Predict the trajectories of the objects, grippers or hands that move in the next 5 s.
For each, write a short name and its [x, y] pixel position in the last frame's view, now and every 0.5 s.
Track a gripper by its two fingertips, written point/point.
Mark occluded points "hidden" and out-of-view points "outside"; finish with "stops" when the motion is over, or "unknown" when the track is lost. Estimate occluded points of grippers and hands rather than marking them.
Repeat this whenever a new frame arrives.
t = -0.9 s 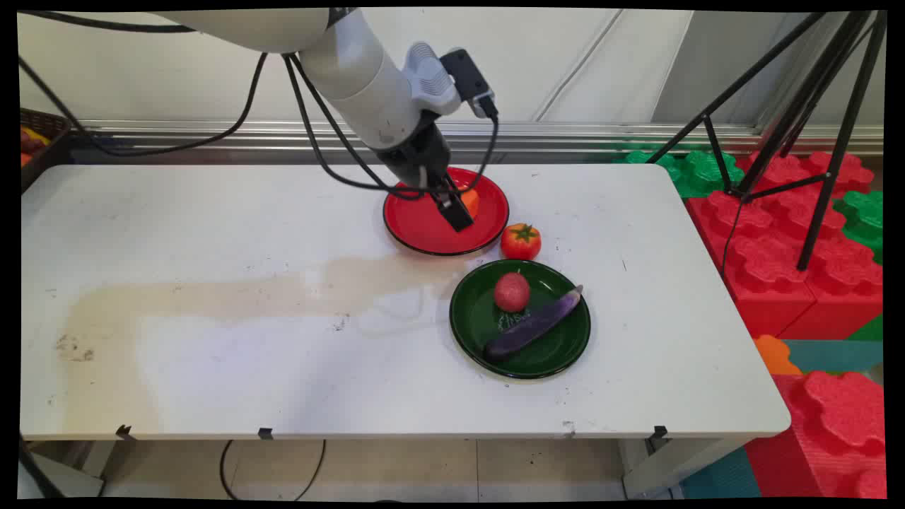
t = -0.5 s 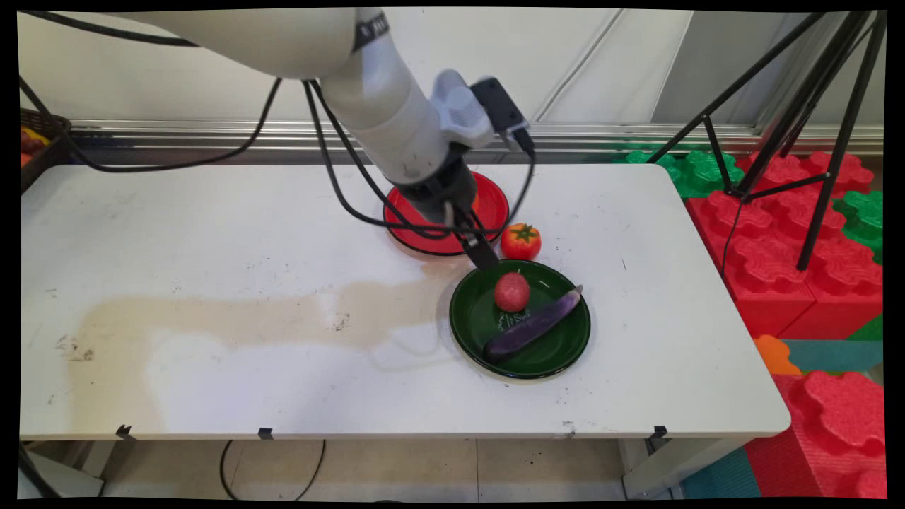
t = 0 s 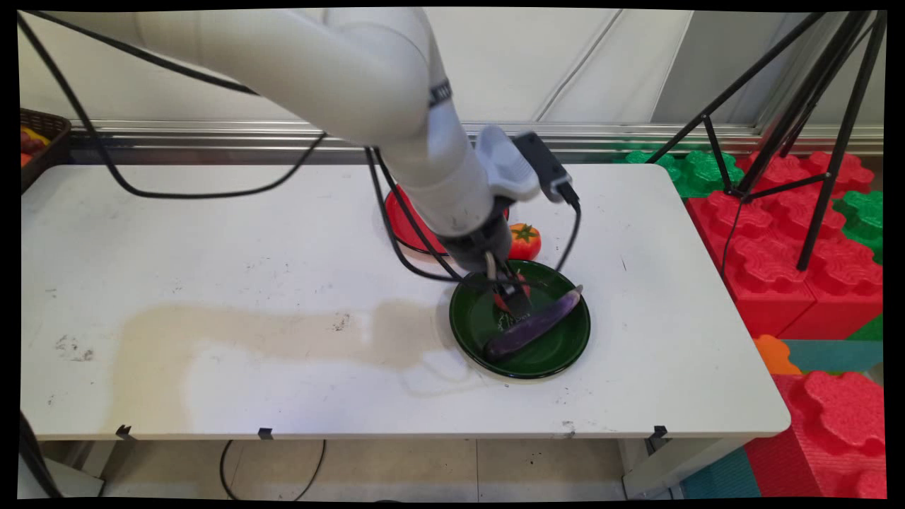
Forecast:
purple eggplant: [533, 327] [533, 327] [533, 327] [533, 327] [531, 302] [520, 254] [495, 207] [461, 166] [441, 169] [461, 194] [476, 207]
robot gripper: [522, 314]/[505, 280] [533, 337]/[515, 300] [544, 360]/[526, 318] [540, 352]/[527, 322] [535, 329]/[522, 302] [522, 280]/[510, 256] [497, 229]/[486, 207] [465, 185]/[452, 164] [445, 180]/[434, 164] [457, 204]/[449, 188] [465, 217]/[459, 201]

